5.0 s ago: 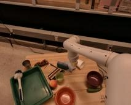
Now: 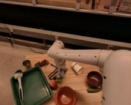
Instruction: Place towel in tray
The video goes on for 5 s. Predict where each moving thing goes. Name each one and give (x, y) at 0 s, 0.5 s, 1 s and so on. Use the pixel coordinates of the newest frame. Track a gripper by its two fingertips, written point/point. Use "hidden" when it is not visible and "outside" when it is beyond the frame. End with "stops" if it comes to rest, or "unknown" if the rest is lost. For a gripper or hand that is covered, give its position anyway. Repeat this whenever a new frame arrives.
small blue-gray towel: (60, 74) (56, 73) (52, 73) (49, 73) (47, 73) (44, 73) (42, 73) (39, 73) (37, 73) stops
white cup: (78, 68) (78, 67) (79, 66) hidden hidden hidden hidden hidden hidden hidden hidden
robot's right gripper: (63, 69)/(62, 68) (59, 68)/(58, 68) (53, 68)/(52, 68) (46, 68)/(45, 67) (44, 69)/(43, 69) (43, 69)/(40, 68) (42, 69)/(38, 68) (40, 69)/(38, 68) (40, 69)/(37, 68) (43, 69)/(33, 66) (44, 69)/(30, 66)

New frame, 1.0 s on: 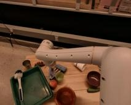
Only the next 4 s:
small blue-gray towel: (52, 73) (49, 73) (47, 73) (44, 73) (42, 73) (39, 73) (37, 73) stops
robot's right gripper: (53, 68)/(52, 68) (46, 68)/(45, 67) (44, 69)/(43, 69) (43, 69)/(40, 68) (42, 69)/(38, 68) (40, 69)/(38, 68) (40, 69)/(37, 68) (43, 69)/(33, 66) (44, 69)/(30, 66)

